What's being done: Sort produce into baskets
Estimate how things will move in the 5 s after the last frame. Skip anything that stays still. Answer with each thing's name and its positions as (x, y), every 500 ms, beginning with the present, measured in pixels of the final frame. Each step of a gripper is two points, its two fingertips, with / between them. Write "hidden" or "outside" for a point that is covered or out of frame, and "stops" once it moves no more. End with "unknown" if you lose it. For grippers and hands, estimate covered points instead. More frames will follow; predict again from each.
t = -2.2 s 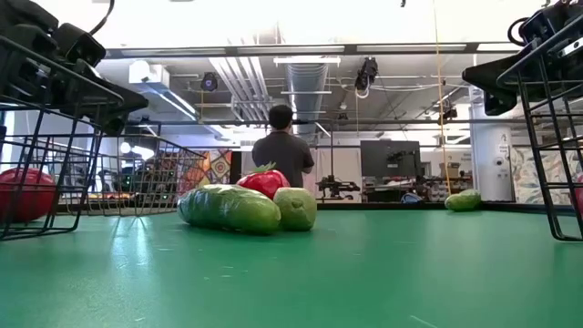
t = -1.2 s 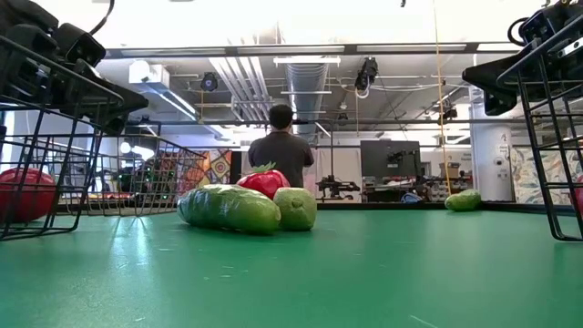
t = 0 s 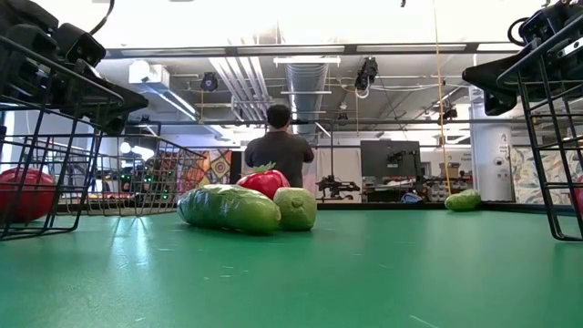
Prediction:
large green cucumber: (229, 209) (229, 209) (229, 209) (229, 209) (229, 209) (229, 209) (229, 209) (228, 208) (224, 207) (210, 182) (160, 62)
pale green cucumber: (294, 209) (294, 209) (294, 209) (294, 209) (294, 209) (294, 209) (294, 209) (294, 209) (295, 209) (299, 208) (311, 207)
robot's left gripper: (143, 104)/(142, 103) (143, 104)/(142, 103) (143, 104)/(142, 103) (155, 43)/(154, 41) (170, 25)/(170, 24) (243, 56)/(245, 52) (208, 89)/(199, 70) (230, 148)/(208, 131) (225, 211)/(198, 211) (223, 221)/(209, 224) (206, 77)/(204, 57)

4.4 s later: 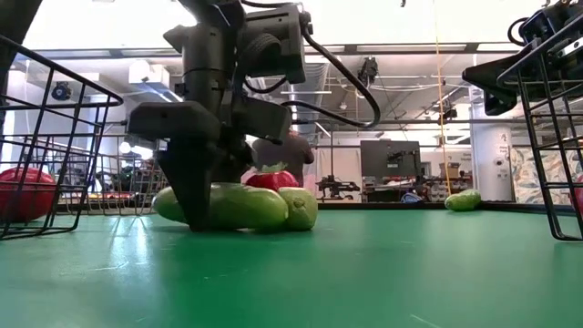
large green cucumber: (220, 206) (170, 86) (106, 46) (21, 126) hidden hidden hidden hidden hidden hidden hidden
pale green cucumber: (296, 209) (309, 208) (316, 207) stops
robot's left gripper: (222, 226)/(203, 229) (221, 114)/(218, 100) (35, 32)/(30, 0) outside outside outside (81, 37)/(71, 17) (175, 19)/outside (151, 43)/(151, 7) (162, 59)/(170, 34) (180, 63)/(189, 39)
robot's right gripper: (464, 78)/(463, 78) (464, 78)/(463, 78) (464, 78)/(463, 78) (464, 77)/(463, 78) (463, 72)/(463, 72) (453, 28)/(452, 28) (421, 67)/(423, 69) (435, 150)/(463, 150) (441, 185)/(475, 186) (426, 168)/(457, 173) (451, 189)/(487, 196)

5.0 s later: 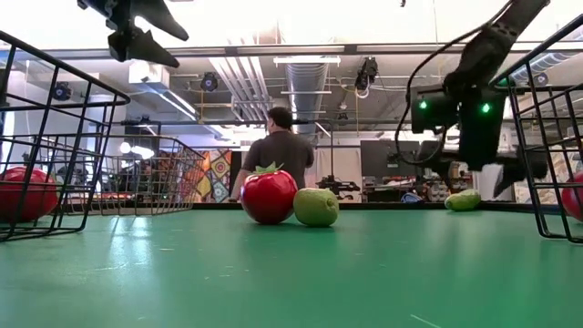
green cucumber: (463, 200) (463, 200) (463, 201) (452, 196) (400, 193) (341, 197) (322, 200) (303, 202) (292, 203) (286, 202) (283, 184)
robot's left gripper: (180, 63)/(189, 39) (188, 51)/(195, 25) (187, 44)/(192, 21) (175, 51)/(179, 26) (185, 44)/(180, 17) (230, 17)/outside (235, 51)/(233, 22) (254, 120)/(259, 111) (268, 176)/(261, 178) (265, 213)/(257, 216) (268, 212)/(269, 212)
robot's right gripper: (451, 189)/(487, 196) (440, 196)/(473, 200) (451, 212)/(480, 214) (455, 208)/(465, 208) (395, 185)/(404, 186) (340, 179)/(345, 178) (309, 177)/(316, 173) (335, 64)/(339, 76) outside/(363, 26) outside/(367, 29) outside/(383, 22)

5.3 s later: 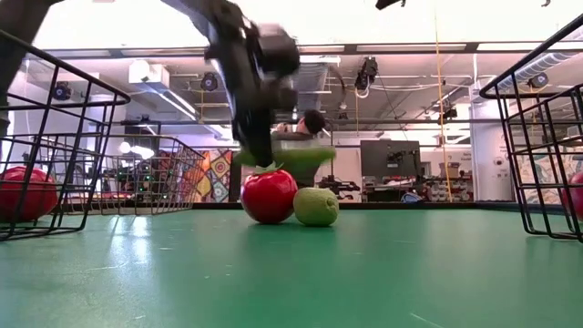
green cucumber: (284, 157) (193, 4) hidden hidden hidden hidden hidden hidden hidden hidden hidden
robot's left gripper: (267, 165)/(269, 161) (133, 3)/outside outside outside outside outside outside outside outside outside outside
robot's right gripper: outside/(382, 5) (362, 3)/(362, 9) outside outside outside (282, 46)/(303, 65) (260, 157)/(284, 162) (240, 175)/(266, 181) (275, 20)/(292, 53) outside outside

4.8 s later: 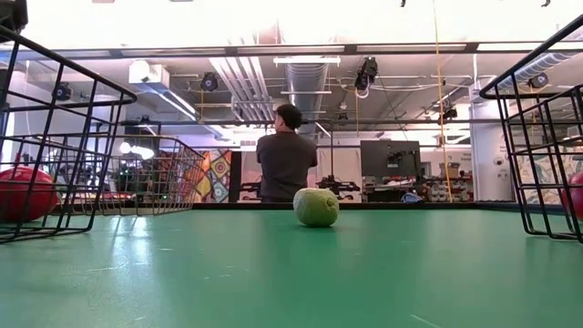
red tomato: (577, 195) (577, 195) (577, 195) (577, 195) (577, 195) (573, 194) (550, 158) (480, 26) hidden hidden hidden
robot's left gripper: outside outside outside outside outside outside outside outside outside outside (92, 8)/outside
robot's right gripper: outside outside outside (498, 120)/(566, 115) (548, 177)/outside (543, 210)/outside (530, 189)/outside outside/(519, 10) outside outside outside

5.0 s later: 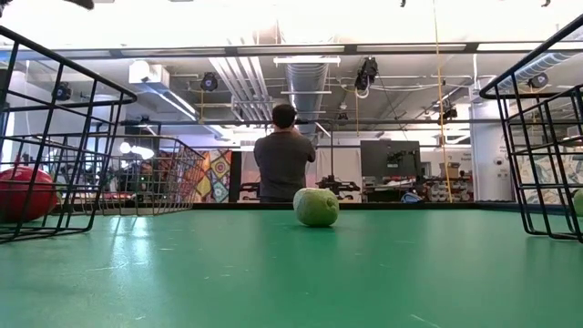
red tomato: (25, 194) (25, 194) (25, 194) (25, 194) (25, 194) (29, 194) (68, 194) (126, 194) (194, 195) (249, 196) (272, 195)
robot's left gripper: (92, 8)/outside (93, 77)/(114, 66) (64, 102)/(103, 103) (55, 119)/(99, 129) (17, 141)/(62, 158) outside/(37, 194) (46, 197)/(83, 211) (88, 198)/(120, 209) (170, 202)/(198, 202) (237, 199)/(270, 192) (258, 207)/(303, 191)
robot's right gripper: outside outside outside outside outside/(460, 13) outside/(456, 22) outside/(449, 16) outside/(448, 15) outside/(449, 16) (453, 6)/(455, 38) (458, 35)/(463, 61)

